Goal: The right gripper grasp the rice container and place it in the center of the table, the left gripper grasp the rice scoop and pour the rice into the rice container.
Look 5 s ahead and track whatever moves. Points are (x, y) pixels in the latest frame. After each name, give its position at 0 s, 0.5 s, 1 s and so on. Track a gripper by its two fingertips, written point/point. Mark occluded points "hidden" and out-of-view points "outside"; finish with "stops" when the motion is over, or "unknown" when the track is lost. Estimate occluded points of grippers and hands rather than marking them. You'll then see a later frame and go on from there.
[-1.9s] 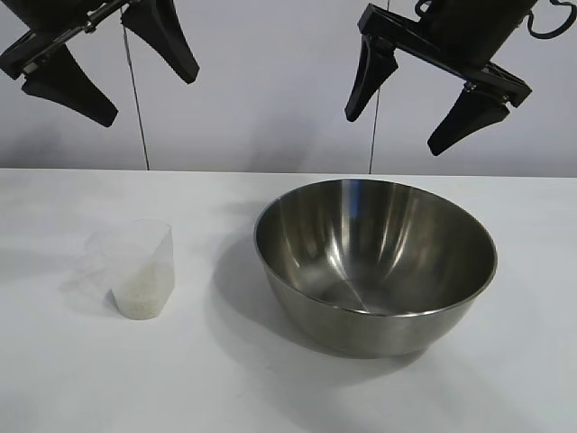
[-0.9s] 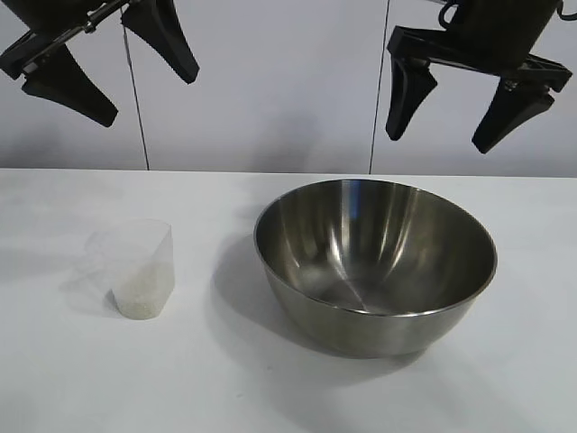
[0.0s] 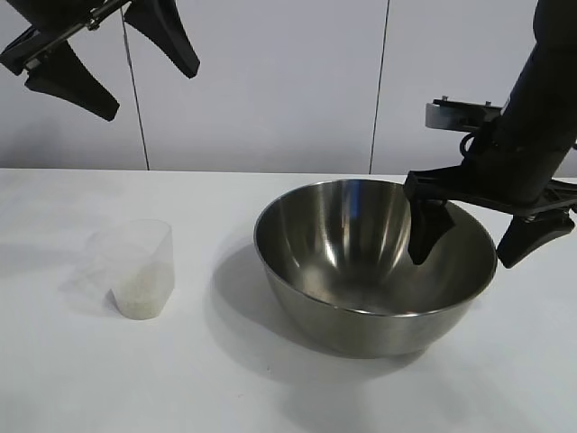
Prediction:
stainless steel bowl: (375, 267) (375, 267) (364, 270) (360, 251) (344, 249) (321, 257) (308, 276) (310, 280) stops
robot's left gripper: (125, 116)/(176, 90) (126, 115)/(176, 89) (126, 115)/(176, 89) (126, 115)/(176, 89) (126, 115)/(176, 89) (126, 115)/(176, 89) (126, 115)/(176, 89) (126, 114)/(176, 88) (126, 114)/(176, 88) (126, 114)/(176, 88) (129, 104)/(177, 83)
robot's right gripper: (440, 269)/(498, 272) (433, 286)/(486, 291) (451, 295)/(454, 295) (453, 277)/(454, 278) (439, 247)/(439, 247) (400, 272)/(400, 272) (396, 293)/(397, 293) (400, 295)/(401, 295) (377, 288)/(423, 298) (373, 187)/(427, 200) (396, 145)/(448, 168)

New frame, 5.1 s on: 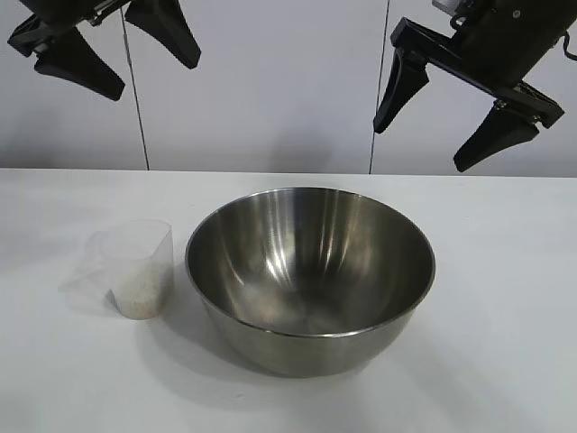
robot's left gripper: (131, 95)/(178, 75) outside outside outside/(57, 89) outside/(47, 270) (30, 299)/(80, 325) (25, 289)/(73, 310) (43, 302)/(88, 324) (59, 294)/(103, 314) (65, 283)/(109, 300) (66, 267)/(107, 281)
robot's right gripper: (394, 143)/(446, 167) (397, 144)/(449, 167) (399, 145)/(451, 167) (399, 148)/(452, 169) (401, 148)/(453, 169) stops

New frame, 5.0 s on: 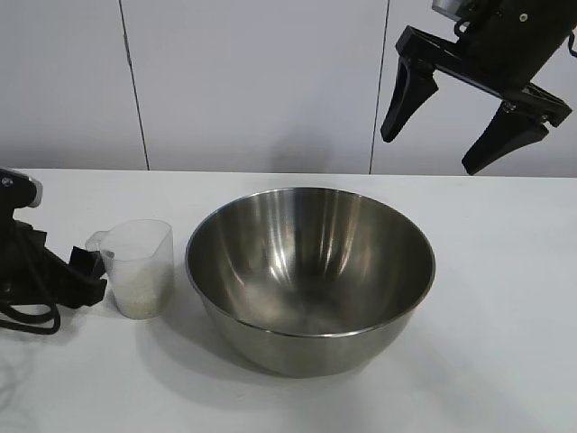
clear plastic measuring cup: (136, 268) (122, 265) (122, 269) (121, 179) (142, 138) (198, 137) (262, 171) (261, 206) (274, 216) (277, 208) (267, 196)
robot's left gripper: (67, 262)/(108, 275) (75, 258)/(102, 265) (105, 264)/(106, 264) (105, 168)/(105, 168) (130, 111)/(130, 111) (198, 101)/(198, 101) (264, 128)/(264, 128) (293, 164)/(292, 165) (321, 167)/(321, 167) (337, 164)/(337, 164) (329, 157)/(329, 157)

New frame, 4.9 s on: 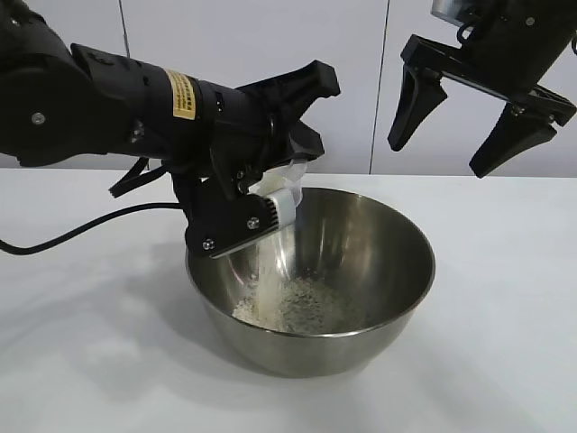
clear plastic measuring cup: (266, 198) (270, 187) (280, 188) (344, 177) (348, 112) (229, 47) (145, 136) (125, 210) (138, 242) (137, 250) (142, 253)
robot's left gripper: (326, 155)/(326, 155) (337, 164)/(336, 164) (338, 151)/(338, 151) (387, 130)/(387, 130) (354, 50)/(354, 50) outside (111, 132)/(111, 132) (104, 208)/(104, 208) (128, 225)/(128, 225) (118, 241)/(118, 241) (114, 243)/(120, 245)

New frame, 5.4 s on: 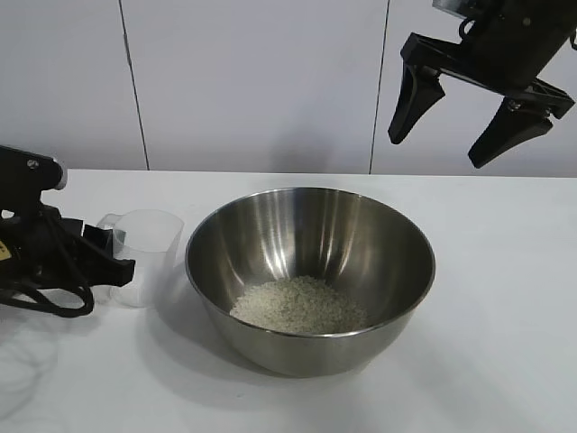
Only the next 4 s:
robot's left gripper: (99, 247)/(128, 255) (68, 280)/(115, 295) (28, 313)/(79, 328) (20, 250)/(75, 257) (44, 141)/(98, 145) (78, 114)/(140, 94) (133, 131)/(185, 91) (146, 141)/(196, 100) (146, 140)/(196, 100)
robot's right gripper: (412, 151)/(463, 166) (412, 151)/(463, 166) (412, 152)/(463, 166) (412, 152)/(463, 166) (412, 152)/(463, 166) (406, 148)/(458, 165) (397, 142)/(448, 162) (395, 141)/(445, 161) (394, 140)/(444, 161)

